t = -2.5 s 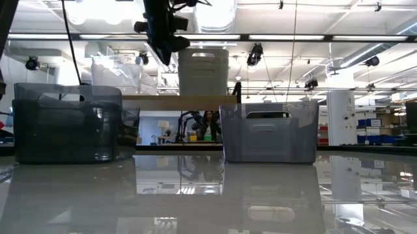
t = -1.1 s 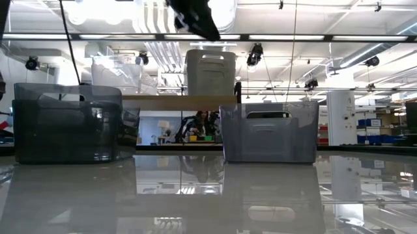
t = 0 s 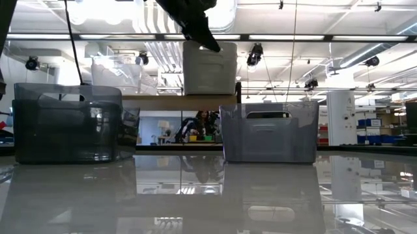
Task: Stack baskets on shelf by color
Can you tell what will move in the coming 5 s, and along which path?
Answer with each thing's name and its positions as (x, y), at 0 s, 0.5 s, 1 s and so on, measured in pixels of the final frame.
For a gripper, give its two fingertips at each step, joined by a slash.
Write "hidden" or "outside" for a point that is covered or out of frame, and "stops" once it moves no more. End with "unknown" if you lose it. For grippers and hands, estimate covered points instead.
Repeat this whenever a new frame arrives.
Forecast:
smoky translucent basket: (269, 133) (269, 133) (269, 133) (269, 133) (269, 133) (248, 118) (195, 81) (142, 43) (108, 41) (86, 63) (72, 85)
robot's left gripper: (218, 49)/(218, 48) (215, 51)/(215, 51) (222, 38)/(222, 38) outside (280, 72)/(285, 70) (270, 116)/(277, 117) (263, 100)/(263, 100) outside (108, 12)/(108, 12) (81, 51)/(81, 51) (69, 53)/(68, 53)

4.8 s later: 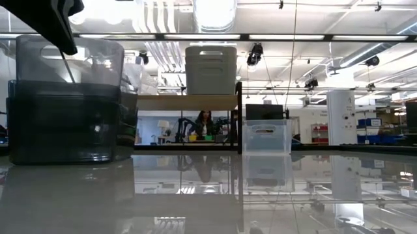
smoky translucent basket: (73, 75) (70, 99) stops
clear plastic basket: (267, 137) (267, 137) (267, 137) (267, 137) (268, 137) (280, 136) (285, 121) (220, 112) (151, 121) (154, 121) (156, 122)
robot's left gripper: (71, 52)/(71, 52) (71, 54)/(64, 52) outside (247, 2)/outside outside outside outside outside outside outside (159, 82)/(152, 57)
robot's right gripper: outside outside (370, 57)/(368, 61) (300, 89)/(301, 88) (270, 105)/(271, 105) (284, 116)/(284, 116) (334, 78)/(334, 78) (218, 42)/(217, 43) outside/(208, 8) (369, 34)/(350, 50) (361, 79)/(349, 86)

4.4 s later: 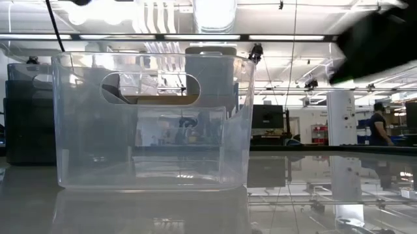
clear plastic basket: (153, 121) (155, 121) (158, 122) (158, 110) (184, 16) (154, 4) (135, 18) (119, 44) (118, 49) (117, 54) (116, 55)
robot's left gripper: outside (169, 60)/(163, 29) (160, 103)/(154, 87) (149, 125)/(148, 125) outside outside (129, 22)/(129, 22) (118, 41)/(118, 41) (119, 46)/(119, 46) (118, 45)/(116, 45) (114, 36)/(112, 35)
robot's right gripper: (348, 28)/(330, 43) (368, 77)/(355, 85) (355, 79)/(346, 85) (352, 81)/(345, 84) (352, 82)/(345, 85) (352, 83)/(346, 86) (351, 82)/(346, 85) (347, 79)/(342, 83) (346, 76)/(342, 80) (338, 77)/(334, 82) (338, 77)/(334, 81)

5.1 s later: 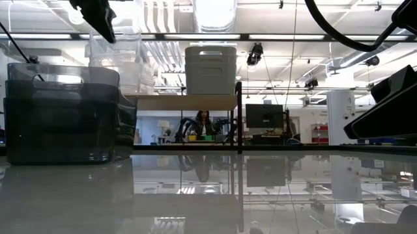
smoky translucent basket: (68, 101) (68, 101) (68, 101) (76, 104) (83, 107) (93, 111) (107, 114) (115, 116) stops
nested pair of dark smoky baskets: (68, 124) (68, 124) (68, 124) (75, 125) (83, 126) (93, 128) (107, 129) (115, 129) stops
clear plastic basket: (115, 55) (121, 67) stops
robot's left gripper: (114, 39)/(112, 38) (121, 40)/(118, 40) (118, 10)/(116, 3) outside (49, 117)/(49, 117) (73, 125)/(74, 125) (87, 118)/(87, 118) (98, 121)/(98, 121) (128, 124)/(128, 124) (142, 109)/(143, 109) (143, 88)/(143, 88)
robot's right gripper: (338, 77)/(334, 81) (338, 77)/(334, 81) (338, 77)/(334, 81) (337, 78)/(333, 81) (331, 79)/(328, 82) (331, 79)/(328, 82) (331, 79)/(328, 82) (331, 79)/(328, 82) (332, 80)/(328, 83) (379, 40)/(373, 45) (351, 74)/(351, 74)

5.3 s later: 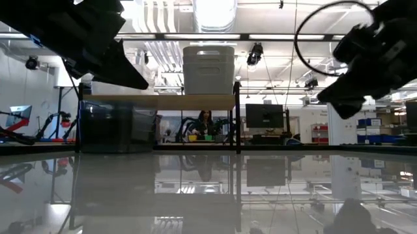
robot's left gripper: (144, 85)/(145, 85) (162, 87)/(162, 87) (123, 74)/(123, 74) (108, 72)/(108, 72) (109, 73)/(109, 73) (110, 84)/(109, 84) (109, 95)/(109, 95) (106, 68)/(106, 67) (101, 45)/(101, 44) (103, 50)/(102, 50) (104, 55)/(103, 55)
robot's right gripper: (316, 71)/(316, 71) (327, 53)/(327, 53) (328, 47)/(328, 47) (326, 36)/(326, 36) (333, 56)/(333, 56) (332, 58)/(332, 58) (332, 58)/(332, 58) (332, 58)/(332, 58) (332, 56)/(332, 56) stops

